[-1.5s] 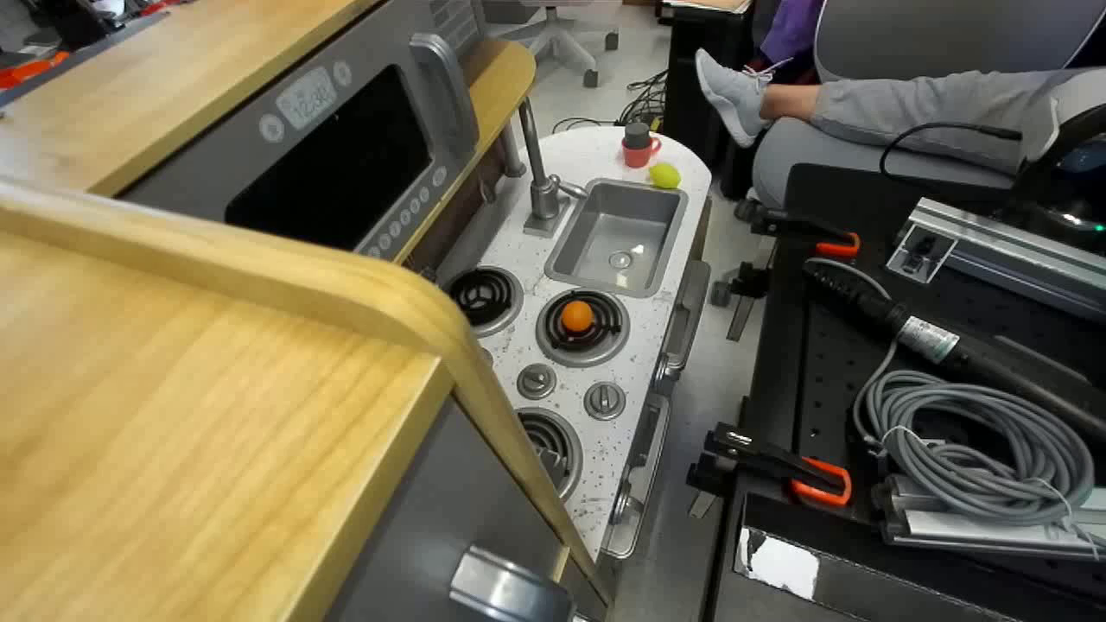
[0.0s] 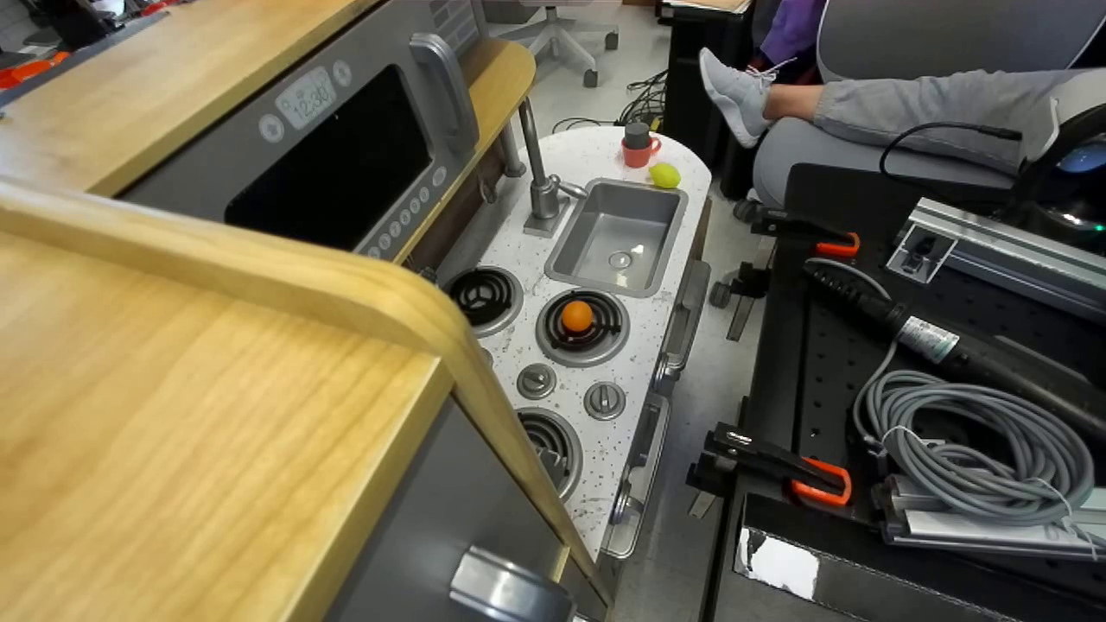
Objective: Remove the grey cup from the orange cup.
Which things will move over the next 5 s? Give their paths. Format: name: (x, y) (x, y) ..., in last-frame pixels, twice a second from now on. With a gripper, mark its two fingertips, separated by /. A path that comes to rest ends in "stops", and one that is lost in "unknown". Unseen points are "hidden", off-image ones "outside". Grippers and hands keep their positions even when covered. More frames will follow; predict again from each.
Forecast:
gripper: outside outside outside outside/(781, 33) (756, 43)/(715, 75) (703, 43)/(668, 74) (681, 63)/(651, 90) (665, 79)/(637, 106) (652, 94)/(628, 121) (645, 108)/(623, 135) (644, 118)/(623, 145)

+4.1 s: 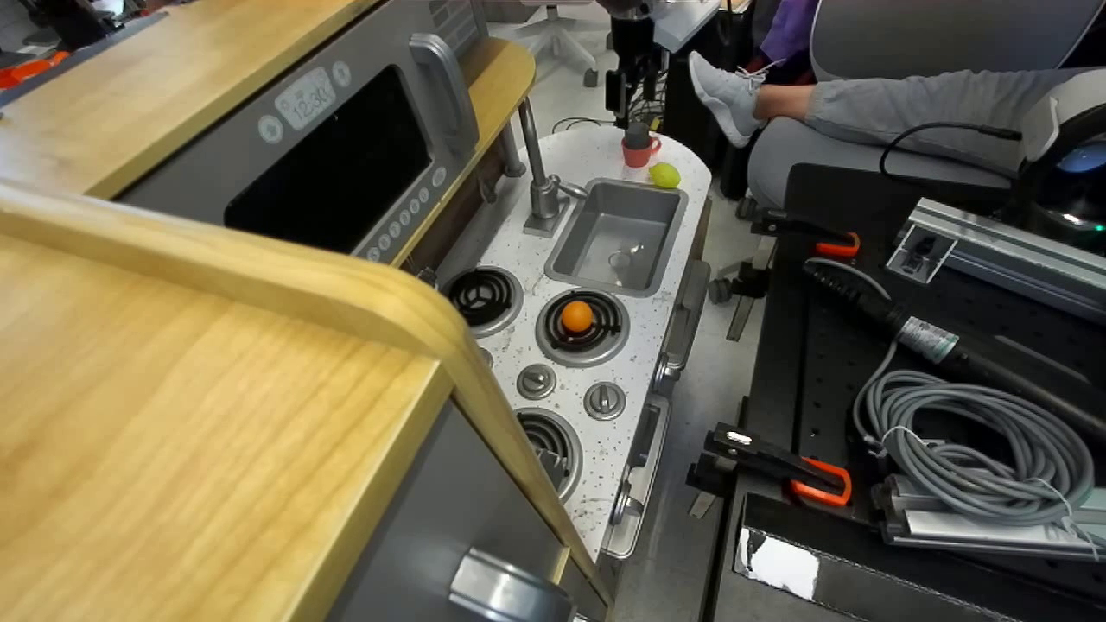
grey cup: (636, 143) (636, 143) (636, 143) (633, 138) (637, 123) (642, 105) (681, 109) (699, 130) (692, 142) (683, 149) (684, 151)
gripper: (649, 99)/(625, 126) (645, 111)/(623, 137) (642, 121)/(623, 146) (632, 124)/(624, 135) (627, 104)/(620, 114) (635, 90)/(627, 99) (680, 88)/(672, 97) (704, 116)/(696, 126) (687, 120)/(680, 130) (681, 133)/(672, 144) (688, 105)/(666, 131)

